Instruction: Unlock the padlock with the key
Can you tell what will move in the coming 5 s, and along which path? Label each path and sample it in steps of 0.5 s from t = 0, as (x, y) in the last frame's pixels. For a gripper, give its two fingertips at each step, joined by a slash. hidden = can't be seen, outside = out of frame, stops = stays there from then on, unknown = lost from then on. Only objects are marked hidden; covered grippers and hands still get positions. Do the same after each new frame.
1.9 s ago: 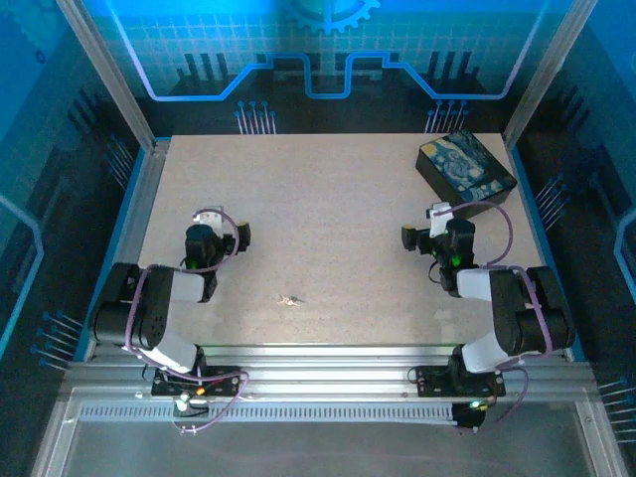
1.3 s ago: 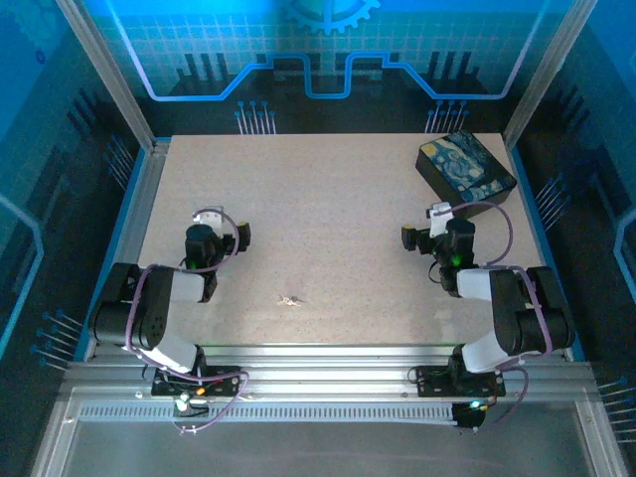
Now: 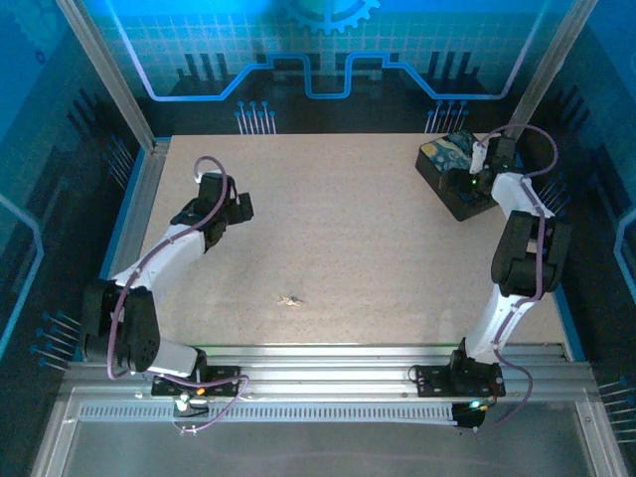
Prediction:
black tin box with Starry Night lid: (464, 175) (433, 183) (398, 203) (363, 223) (329, 219) (307, 206) (306, 199) stops
small silver keys on a ring: (291, 301) (291, 301) (291, 301) (291, 301) (291, 301) (291, 301) (291, 301) (291, 301) hidden hidden (299, 288)
small metal padlock: hidden hidden hidden (395, 241) (362, 232) (339, 218) (332, 216) hidden (332, 216) stops
robot's left gripper: (206, 209)/(241, 202) (207, 201)/(243, 193) (224, 207)/(259, 200) (271, 225)/(304, 222) (282, 233)/(313, 224) (275, 212)/(306, 202) (271, 195)/(302, 187) (215, 225)/(247, 210) (215, 245)/(246, 228) stops
robot's right gripper: (445, 184)/(474, 189) (377, 199)/(403, 195) (343, 211)/(368, 209) (377, 217)/(399, 220) (333, 215)/(354, 219) (321, 191)/(340, 197) (315, 199)/(337, 201) (304, 275)/(318, 266) (283, 305)/(296, 291) (287, 302)/(295, 293) (296, 292)/(297, 291)

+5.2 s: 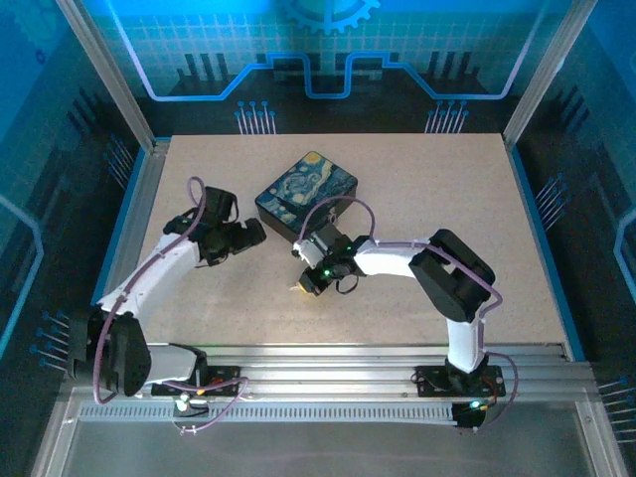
small silver keys on a ring: (299, 288) (304, 272) (312, 260) (312, 259) (314, 255) (317, 255) (320, 256) (323, 256) (326, 257) (331, 251) (347, 244)
robot's left gripper: (226, 252)/(258, 237) (273, 265)/(288, 256) (302, 261)/(311, 255) (303, 258)/(312, 254) (305, 257)/(311, 254) (308, 256)/(310, 255) (310, 261)/(310, 261) (319, 257)/(319, 257) (319, 255)/(320, 255) (317, 254)/(321, 253) (308, 240)/(325, 237)
robot's right gripper: (303, 285)/(304, 285) (309, 271)/(309, 271) (316, 260)/(316, 260) (316, 259)/(316, 259) (318, 251)/(318, 251) (317, 252)/(317, 252) (331, 244)/(337, 243) (330, 242)/(332, 241) (325, 250)/(326, 250) (325, 251)/(325, 251) (358, 243)/(359, 243)

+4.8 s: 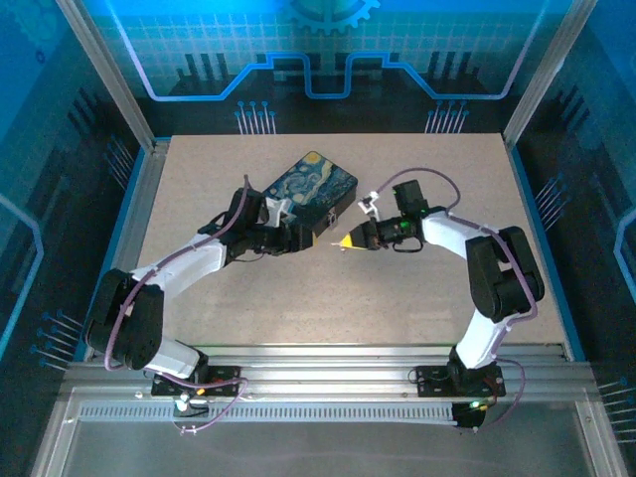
black tin box with Starry Night lid: (306, 199) (306, 195) (306, 189) (305, 184) (305, 183) (304, 181) (304, 181) (310, 195) (317, 226) (320, 243) (321, 243)
small silver keys on a ring: (341, 246) (357, 241) (368, 237) (371, 236) (371, 236) (371, 236) (373, 238) (373, 235) (376, 219) (380, 219) (372, 228)
small metal padlock: (332, 216) hidden hidden hidden hidden hidden hidden hidden (315, 239) (320, 241) (324, 233)
robot's left gripper: (302, 245)/(316, 242) (313, 232)/(334, 228) (289, 213)/(312, 207) (301, 227)/(325, 222) (308, 213)/(330, 206) (311, 210)/(322, 206) (312, 209)/(319, 206) (311, 220)/(319, 219) (312, 243)/(321, 241) (316, 244)/(327, 240) (305, 219)/(329, 211)
robot's right gripper: (344, 243)/(344, 243) (364, 237)/(364, 237) (370, 234)/(370, 234) (373, 234)/(373, 234) (373, 233)/(373, 233) (373, 234)/(373, 234) (374, 236)/(374, 236) (374, 232)/(374, 233) (378, 217)/(379, 217) (383, 216)/(383, 216) (376, 226)/(376, 226)

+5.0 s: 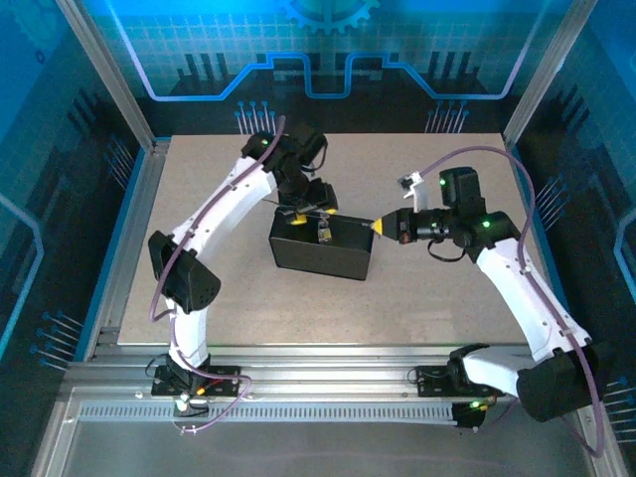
black tin box with Starry Night lid: (321, 243) (321, 243) (322, 242) (327, 236) (335, 228) stops
small silver keys on a ring: (372, 228) (338, 264) (329, 264) (347, 241) (366, 219) (373, 224) (377, 228) (377, 230) (376, 226) (373, 210) (368, 214)
small metal padlock: (324, 233) (324, 233) (325, 231) (332, 223) (344, 211) (344, 211) (344, 211) (346, 209) stops
robot's left gripper: (306, 220)/(329, 212) (282, 181)/(305, 175) (295, 188)/(315, 181) (294, 205)/(313, 197) (292, 213)/(310, 206) (336, 198)/(347, 217) (341, 200)/(343, 220) (347, 204)/(347, 218) (351, 204)/(351, 212) stops
robot's right gripper: (377, 225)/(377, 225) (342, 260)/(342, 260) (333, 262)/(333, 262) (353, 235)/(353, 235) (371, 217)/(371, 217) (377, 222)/(377, 222) (381, 227)/(381, 227) (381, 228)/(381, 228) (380, 226)/(380, 226) (377, 204)/(377, 204) (371, 211)/(371, 211)

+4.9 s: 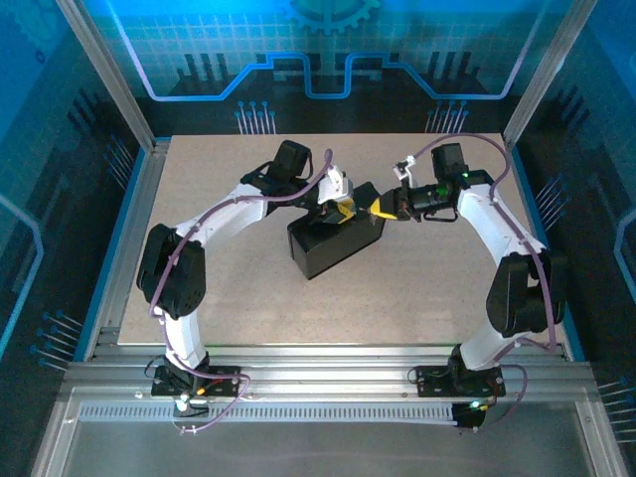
black tin box with Starry Night lid: (336, 230) (335, 230) (334, 231) (333, 233) (333, 234) (331, 235) (330, 236) (329, 237) stops
small silver keys on a ring: (369, 214) (366, 215) (364, 215) (362, 216) (360, 218) (357, 221) (355, 221) stops
small metal padlock: (349, 208) (348, 209) (347, 210) (346, 212) (344, 213) (344, 214) (343, 216) stops
robot's left gripper: (351, 205)/(351, 213) (350, 205)/(351, 213) (350, 207)/(349, 215) (349, 209)/(349, 218) (348, 212)/(347, 221) (346, 211)/(345, 220) (345, 213)/(344, 221) stops
robot's right gripper: (372, 210)/(372, 210) (369, 211)/(369, 211) (367, 211)/(367, 211) (363, 214)/(363, 214) (360, 213)/(360, 213) (353, 213)/(353, 213) (365, 203)/(368, 207) (351, 210)/(353, 211) (353, 215)/(356, 217) (366, 218)/(371, 211) (358, 217)/(361, 204)

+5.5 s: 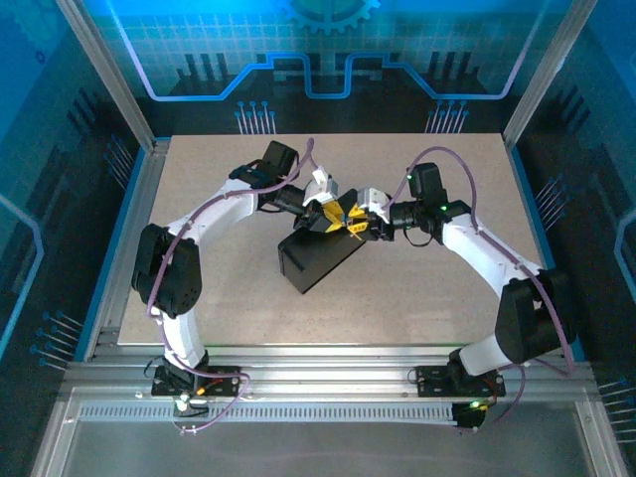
small silver keys on a ring: (351, 226) (348, 224) (346, 222) (346, 218) (345, 218) (343, 219) stops
robot's right gripper: (350, 228)/(350, 217) (347, 217)/(347, 217) (347, 214)/(348, 214) (354, 207)/(358, 208) (354, 212)/(361, 209) (361, 224)/(365, 212) (348, 211)/(350, 198) (339, 220)/(340, 209) (339, 216)/(339, 215) stops

